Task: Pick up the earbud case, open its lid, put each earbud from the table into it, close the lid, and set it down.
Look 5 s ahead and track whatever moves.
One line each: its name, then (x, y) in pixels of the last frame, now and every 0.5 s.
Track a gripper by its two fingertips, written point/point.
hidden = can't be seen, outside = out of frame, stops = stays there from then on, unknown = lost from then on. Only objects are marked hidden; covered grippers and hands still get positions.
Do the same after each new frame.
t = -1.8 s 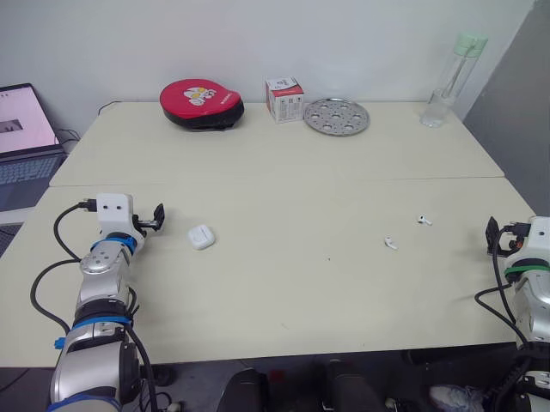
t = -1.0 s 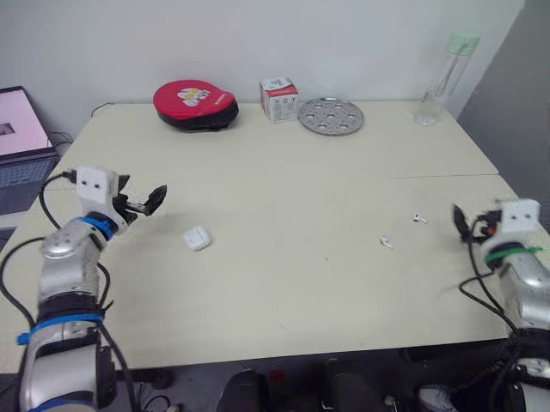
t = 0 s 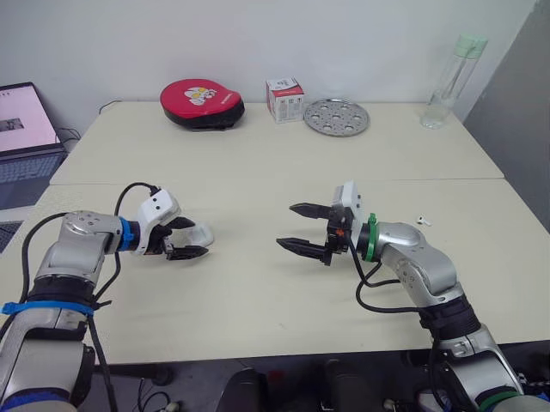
white earbud case: (201, 237) (244, 201) (280, 173) (291, 177) (312, 181) (325, 193) (303, 205) (297, 207) (296, 203) (296, 199) (295, 191)
left gripper: (195, 224)/(209, 251) (242, 186)/(251, 216) (283, 156)/(286, 189) (294, 161)/(293, 195) (296, 170)/(294, 203) (290, 189)/(292, 212) (300, 192)/(299, 215) (300, 201)/(298, 214) (297, 199)/(298, 211) (294, 197)/(298, 209) (291, 191)/(298, 202)
right gripper: (276, 240)/(289, 208) (287, 217)/(304, 194) (295, 197)/(315, 183) (290, 193)/(308, 182) (302, 190)/(318, 181) (319, 202)/(331, 189) (302, 214)/(308, 198) (297, 214)/(301, 199) (299, 200)/(312, 183) (302, 187)/(323, 167) (315, 182)/(342, 162)

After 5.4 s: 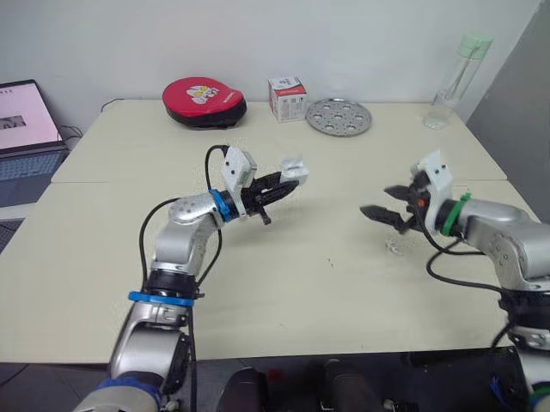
white earbud case: (294, 171) (290, 164) (292, 166) (294, 177) (293, 186) (294, 188) (294, 190) (297, 193) (299, 195) (298, 197) (303, 187)
white earbud: (390, 243) (390, 243) (405, 250) (457, 283) (489, 305) (489, 306) hidden (492, 303) (491, 302) (490, 300) (412, 239)
left gripper: (290, 173)/(299, 182) (285, 168)/(297, 175) (287, 171)/(299, 178) (289, 181)/(301, 188) (289, 190)/(301, 197) (289, 192)/(301, 200) (290, 194)/(302, 202) (293, 196)/(304, 204) (294, 198)/(305, 206) (293, 200)/(304, 208) (299, 191)/(311, 198)
right gripper: (360, 209)/(383, 190) (371, 245)/(396, 231) (395, 253)/(406, 245) (450, 288)/(453, 276) (485, 313)/(483, 293) (484, 315)/(481, 293) (478, 307)/(477, 296) (482, 310)/(479, 289) (486, 312)/(481, 288) (486, 306)/(482, 296) (409, 240)/(409, 232)

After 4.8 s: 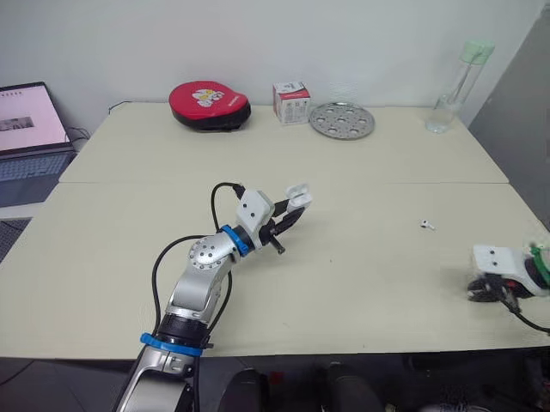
white earbud case: (298, 197) (311, 173) (318, 164) (319, 164) (319, 166) (318, 169) (316, 173) (317, 171) (318, 170) (313, 174) (311, 178)
white earbud: (472, 294) (322, 158) (319, 157) (317, 163) (316, 167) (315, 171) (315, 175) (315, 174) (315, 173) (310, 178) (308, 181)
white earbud: (430, 226) hidden hidden hidden hidden hidden (430, 226) (427, 222) (431, 223) (485, 283) (507, 307)
left gripper: (294, 200)/(305, 208) (306, 178)/(319, 185) (315, 167)/(327, 173) (315, 167)/(327, 175) (314, 169)/(326, 177) (313, 173)/(325, 180) (311, 176)/(323, 184) (312, 175)/(324, 183) (313, 174)/(325, 182) (308, 179)/(320, 186) (305, 182)/(318, 189)
right gripper: (467, 299)/(467, 288) (321, 153)/(321, 147) (315, 149)/(324, 146) (314, 157)/(323, 153) (338, 175)/(348, 170) (379, 201)/(389, 193) (420, 227)/(431, 216) (418, 227)/(430, 218) (422, 227)/(429, 222) (477, 288)/(479, 268) (504, 318)/(501, 289)

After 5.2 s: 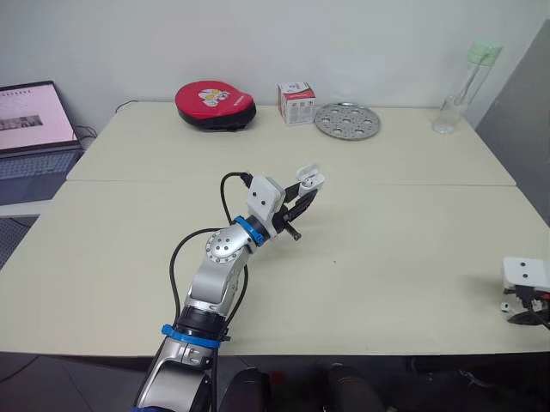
white earbud case: (310, 179) (311, 180) (314, 180) (323, 177) (328, 176) (332, 177) (331, 182) (333, 181) (333, 182) (319, 185) (313, 192)
white earbud: (308, 182) (310, 182) (312, 182) (319, 178) (324, 178) (328, 179) (328, 183) (329, 183) (329, 184) (314, 187) (309, 193)
white earbud: (507, 308) (504, 303) (471, 268) (349, 145) (348, 154) (347, 163) (341, 172) (352, 194) (400, 274) (425, 295) (420, 300)
left gripper: (305, 183)/(318, 190) (307, 183)/(319, 191) (309, 183)/(322, 191) (317, 180)/(330, 188) (322, 180)/(335, 188) (326, 180)/(338, 190) (326, 185)/(338, 193) (328, 185)/(341, 194) (328, 185)/(340, 194) (313, 188)/(325, 197) (307, 195)/(319, 204)
right gripper: (507, 321)/(503, 292) (498, 312)/(497, 288) (466, 273)/(468, 264) (342, 146)/(352, 140) (342, 154)/(351, 148) (340, 163)/(349, 157) (334, 174)/(343, 166) (338, 177)/(351, 168) (364, 182)/(377, 174) (394, 216)/(406, 205) (416, 258)/(427, 246)

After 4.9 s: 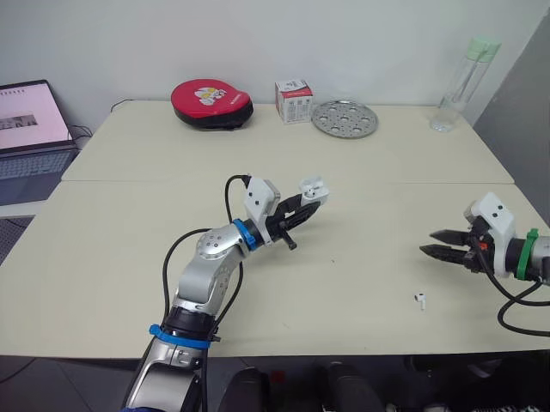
white earbud case: (314, 191) (311, 194) (311, 196) (310, 197) (311, 197) (313, 199) (314, 201) (315, 202) (314, 202) (317, 197) (326, 186)
white earbud: (310, 192) (307, 196) (307, 197) (307, 198) (308, 198) (309, 200) (312, 203) (312, 204) (311, 204) (314, 199) (323, 187)
white earbud: (420, 300) (420, 300) (420, 300) hidden (439, 279) (461, 292) (489, 308) (482, 291) (422, 224) (375, 181) (349, 174)
left gripper: (308, 194)/(321, 203) (305, 198)/(317, 206) (306, 199)/(318, 208) (305, 200)/(317, 209) (306, 200)/(318, 209) (307, 202)/(319, 210) (309, 204)/(321, 212) (310, 205)/(322, 214) (309, 205)/(321, 213) (312, 200)/(324, 208) (321, 188)/(334, 197)
right gripper: (419, 247)/(430, 234) (412, 285)/(427, 278) (412, 296)/(426, 292) (414, 294)/(423, 291) (431, 286)/(438, 277) (458, 299)/(460, 285) (487, 317)/(484, 297) (480, 300)/(476, 279) (418, 231)/(421, 216) (370, 186)/(377, 175) (342, 176)/(350, 168)

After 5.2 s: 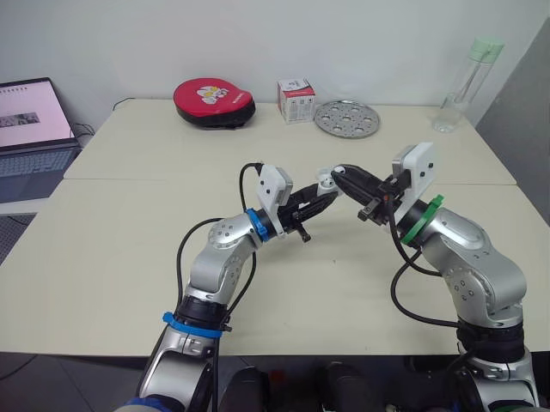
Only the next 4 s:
white earbud case: (330, 181) (331, 182) (331, 182) (334, 187) (343, 211) (346, 227) (339, 232) (332, 237) (327, 240)
white earbud: (327, 182) (327, 183) (327, 184) (329, 189) (338, 211) (344, 224) hidden hidden hidden
white earbud: (339, 172) (338, 174) (338, 177) (340, 184) (350, 210) (356, 225) hidden hidden hidden
left gripper: (325, 184)/(338, 192) (325, 185)/(338, 193) (326, 186)/(339, 194) (328, 190)/(341, 200) (337, 211)/(348, 223) (332, 225)/(344, 239) (306, 226)/(322, 242) (279, 228)/(300, 245) (263, 229)/(287, 246)
right gripper: (331, 173)/(339, 165) (331, 176)/(342, 166) (332, 179)/(345, 167) (335, 183)/(348, 171) (345, 190)/(353, 183) (354, 201)/(360, 194) (360, 219)/(370, 202) (365, 237)/(379, 210) (369, 247)/(385, 215)

